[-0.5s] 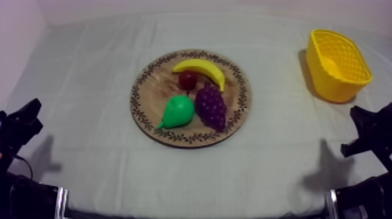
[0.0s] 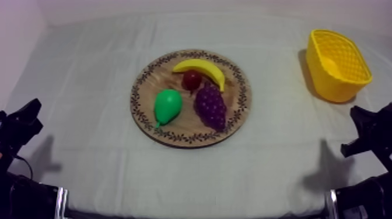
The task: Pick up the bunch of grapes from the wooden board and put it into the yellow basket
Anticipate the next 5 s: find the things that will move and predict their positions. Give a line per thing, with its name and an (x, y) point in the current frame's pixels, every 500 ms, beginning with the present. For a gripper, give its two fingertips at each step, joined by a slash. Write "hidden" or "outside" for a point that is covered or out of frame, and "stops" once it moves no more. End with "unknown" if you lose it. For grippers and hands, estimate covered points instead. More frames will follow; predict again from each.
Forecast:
robot's right gripper: (356, 113)/(357, 112) (356, 113)/(357, 112) (356, 108)/(356, 108) (356, 63)/(356, 63) outside outside (218, 12)/(219, 12) (211, 50)/(212, 50) (195, 60)/(237, 45) (196, 86)/(239, 67) (194, 105)/(230, 87)

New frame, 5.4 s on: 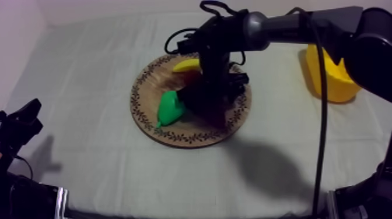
purple bunch of grapes: (211, 107) (219, 96) (274, 25) (317, 29) (348, 40) (339, 65) (338, 72) stops
robot's right gripper: (196, 111)/(227, 95) (206, 95)/(230, 83) (261, 19)/(287, 12) outside (337, 34)/(356, 32) (326, 49)/(353, 48) (340, 32)/(371, 31) (356, 45)/(385, 43) (359, 92)/(378, 88) (361, 111)/(364, 110) (362, 110)/(362, 110)

